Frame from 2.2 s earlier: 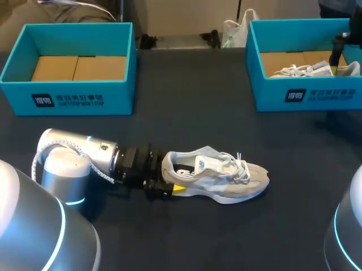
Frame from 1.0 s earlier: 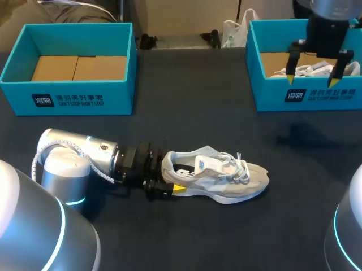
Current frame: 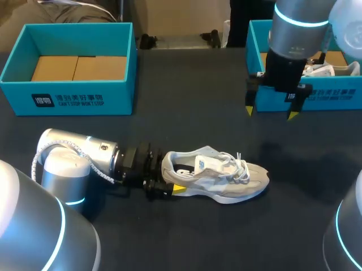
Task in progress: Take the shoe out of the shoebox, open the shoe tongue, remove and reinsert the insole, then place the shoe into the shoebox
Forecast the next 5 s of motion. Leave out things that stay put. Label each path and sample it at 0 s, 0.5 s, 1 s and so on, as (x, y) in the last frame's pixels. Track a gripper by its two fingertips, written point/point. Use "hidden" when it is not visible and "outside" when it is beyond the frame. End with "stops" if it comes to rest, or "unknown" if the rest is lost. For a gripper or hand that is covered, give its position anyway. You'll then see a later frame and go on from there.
robot's right gripper: (252, 114)/(286, 118) (248, 118)/(281, 122) (203, 147)/(237, 150) (193, 151)/(227, 152) (186, 161)/(219, 158) (184, 168)/(215, 163) (190, 170)/(220, 162) (194, 173)/(223, 165) (200, 173)/(229, 165) (203, 171)/(233, 163) (208, 168)/(227, 164)

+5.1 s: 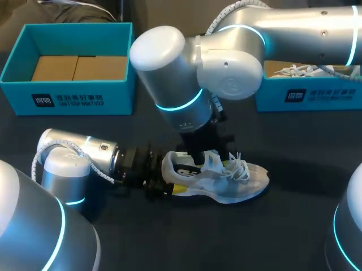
robot's right gripper: (208, 168)/(223, 166) (214, 165)/(217, 165) (225, 163)/(226, 163) (235, 157)/(236, 158) (246, 161)/(248, 161) (251, 166)/(252, 166) (254, 173)/(258, 174) (258, 168)/(272, 170) (261, 149)/(276, 149) (250, 134)/(262, 130) (235, 133)/(235, 133)

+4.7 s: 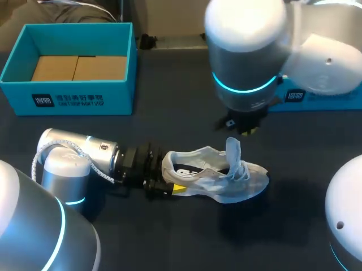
robot's right gripper: (246, 133)/(249, 132) (233, 131)/(233, 131) (222, 142)/(222, 142) (208, 142)/(208, 142) (192, 153)/(192, 153) (185, 157)/(185, 157) (186, 167)/(186, 167) (193, 170)/(193, 170) (206, 169)/(206, 169) (212, 174)/(213, 168) (209, 179)/(211, 171)

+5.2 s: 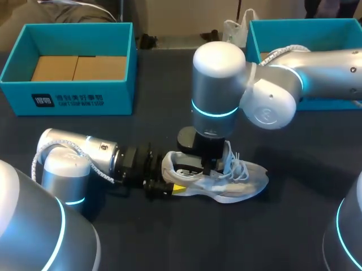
black insole with white logo: (214, 178) (214, 178) (214, 179) (214, 178) (216, 176) (214, 173) (208, 171) (205, 170) stops
robot's right gripper: (208, 181)/(210, 171) (207, 187)/(210, 178) (208, 189)/(210, 182) (209, 186)/(209, 185) (214, 179)/(214, 178) (213, 172)/(213, 171) (203, 168)/(203, 167) (201, 174)/(201, 156) (198, 169)/(198, 156) (196, 168)/(197, 157) (196, 168)/(196, 163)

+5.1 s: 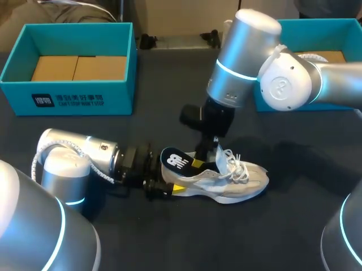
black insole with white logo: (205, 171) (202, 169) (197, 167) (197, 167) (197, 167) (196, 166) (190, 161) (185, 153) (180, 145) (178, 130) (184, 110)
robot's right gripper: (196, 167)/(196, 165) (193, 166)/(193, 165) (188, 166)/(187, 159) (190, 165)/(188, 158) (189, 169)/(186, 162) (185, 170)/(184, 167) (175, 162)/(175, 162) (173, 159)/(172, 159) (167, 140)/(167, 139) (166, 128)/(166, 128) (174, 97)/(174, 96)

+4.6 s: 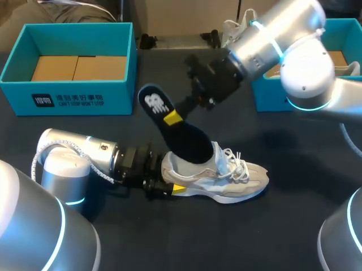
black insole with white logo: (177, 127) (186, 106) (192, 96) (209, 101) (226, 106) (242, 111) (251, 116) stops
robot's left gripper: (189, 166)/(186, 188) (189, 166)/(186, 188) (189, 166)/(186, 188) (189, 166)/(186, 188) (189, 166)/(186, 188) (189, 166)/(186, 188) (189, 166)/(186, 188) (187, 166)/(183, 189) (180, 165)/(176, 189) (167, 164)/(161, 188) (165, 164)/(159, 188)
robot's right gripper: (167, 121)/(167, 120) (176, 99)/(176, 98) (186, 86)/(186, 85) (208, 91)/(207, 91) (229, 93)/(229, 92) (237, 100)/(237, 99) (249, 104)/(249, 104) stops

